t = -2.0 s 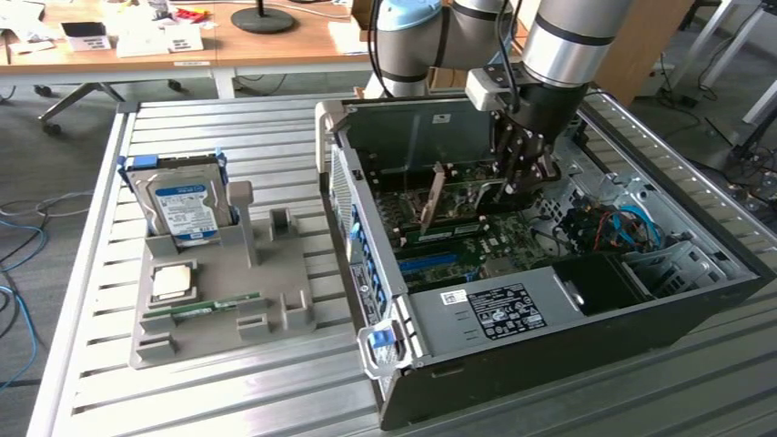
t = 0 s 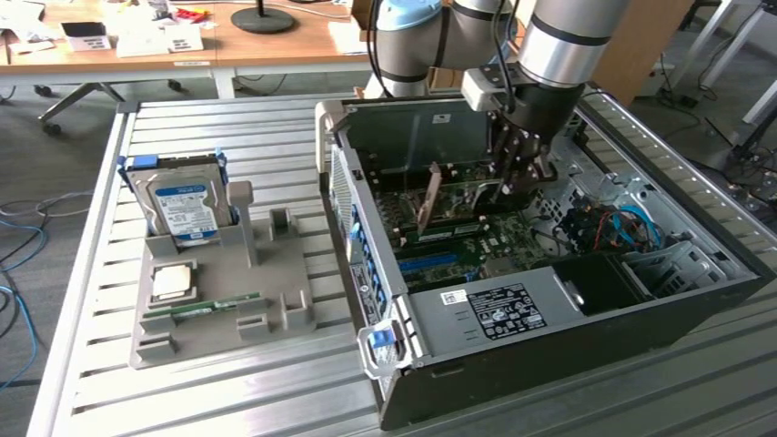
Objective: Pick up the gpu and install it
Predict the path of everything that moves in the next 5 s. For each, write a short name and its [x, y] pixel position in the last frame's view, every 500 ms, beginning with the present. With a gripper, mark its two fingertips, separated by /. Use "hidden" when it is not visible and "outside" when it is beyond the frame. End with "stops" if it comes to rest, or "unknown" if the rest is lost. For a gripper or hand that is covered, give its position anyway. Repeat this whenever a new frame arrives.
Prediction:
graphics card with metal bracket: [476, 202] [474, 204] [473, 206] [472, 208] [470, 211] [469, 214] [467, 216] [465, 218] [462, 220] stops
gripper: [494, 192]/[499, 202] [492, 193]/[497, 202] [490, 196]/[496, 205] [489, 199]/[494, 209] [487, 203]/[492, 212] [487, 206]/[493, 216] [486, 208]/[491, 218] [483, 209]/[488, 219] [480, 211]/[485, 221] stops

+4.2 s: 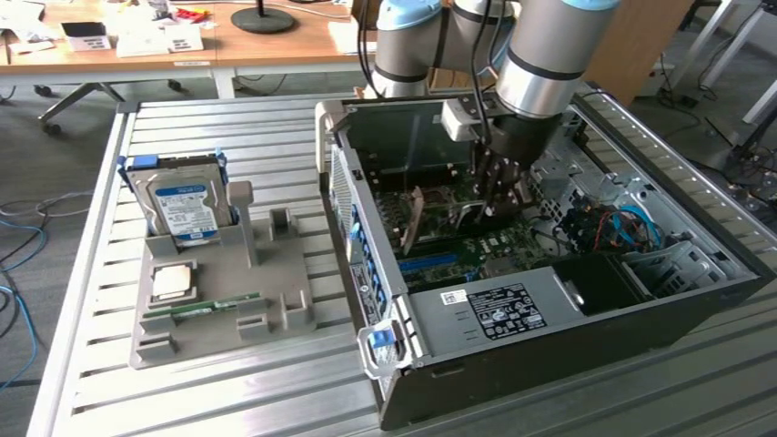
graphics card with metal bracket: [460, 221] [458, 222] [456, 223] [454, 223] [451, 225] [449, 226] [446, 227] [444, 229] [440, 230] stops
gripper: [479, 213]/[484, 222] [478, 213]/[483, 223] [474, 214]/[479, 224] [473, 216]/[478, 226] [469, 217]/[474, 227] [467, 219]/[472, 229] [464, 222]/[469, 232] [462, 223]/[467, 233] [458, 224]/[463, 234] [457, 226]/[462, 236] [453, 229]/[458, 239]

